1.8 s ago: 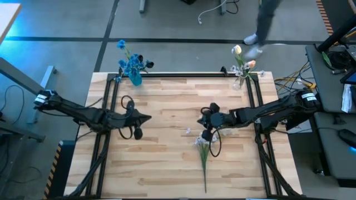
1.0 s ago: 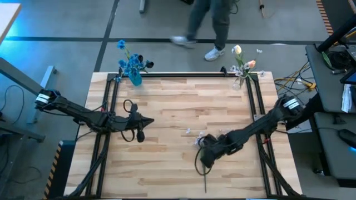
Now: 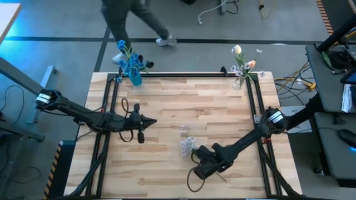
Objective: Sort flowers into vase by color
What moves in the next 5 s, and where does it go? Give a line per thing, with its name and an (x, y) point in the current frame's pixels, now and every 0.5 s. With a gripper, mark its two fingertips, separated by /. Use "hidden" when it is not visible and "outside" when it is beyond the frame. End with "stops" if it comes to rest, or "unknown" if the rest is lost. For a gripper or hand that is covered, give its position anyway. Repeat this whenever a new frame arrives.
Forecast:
white flower sprig with green stem: (196, 153) (190, 135) (212, 102) (253, 65) (283, 55) (284, 63) (258, 71) (231, 80) (221, 80) (238, 70) (261, 63)
robot's right gripper: (202, 162)/(202, 161) (201, 144)/(201, 144) (216, 109)/(216, 109) (247, 76)/(247, 76) (266, 65)/(266, 65) (268, 69)/(268, 69) (254, 76)/(254, 76) (229, 96)/(229, 96) (220, 84)/(220, 84) (238, 80)/(238, 80) (254, 73)/(254, 73)

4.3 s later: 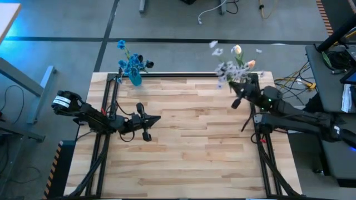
white flower sprig with green stem: (229, 73) (252, 65) (265, 60) (263, 58) (263, 58) (268, 58) (264, 58) (261, 61) (260, 66) (258, 67) (257, 68)
robot's right gripper: (229, 82)/(229, 82) (250, 77)/(250, 77) (258, 67)/(258, 67) (252, 62)/(252, 62) (254, 65)/(254, 65) (257, 65)/(257, 65) (253, 64)/(253, 64) (250, 66)/(251, 66) (246, 66)/(252, 66) (241, 65)/(248, 64) (243, 68)/(250, 67)

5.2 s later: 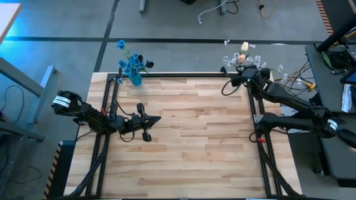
robot's left gripper: (161, 118)/(161, 118) (161, 118)/(161, 118) (161, 118)/(161, 118) (162, 122)/(162, 122) (163, 126)/(163, 126) (163, 126)/(163, 126) (156, 120)/(156, 120) (154, 116)/(154, 116) (149, 111)/(149, 111) (144, 103)/(144, 103) (137, 101)/(137, 101)
robot's right gripper: (241, 70)/(249, 68) (240, 75)/(250, 72) (240, 82)/(250, 78) (239, 89)/(248, 84) (237, 91)/(241, 88) (227, 99)/(228, 98) (216, 116)/(216, 116) (224, 117)/(224, 117) (226, 116)/(226, 116) (226, 110)/(226, 110) (227, 107)/(227, 107)

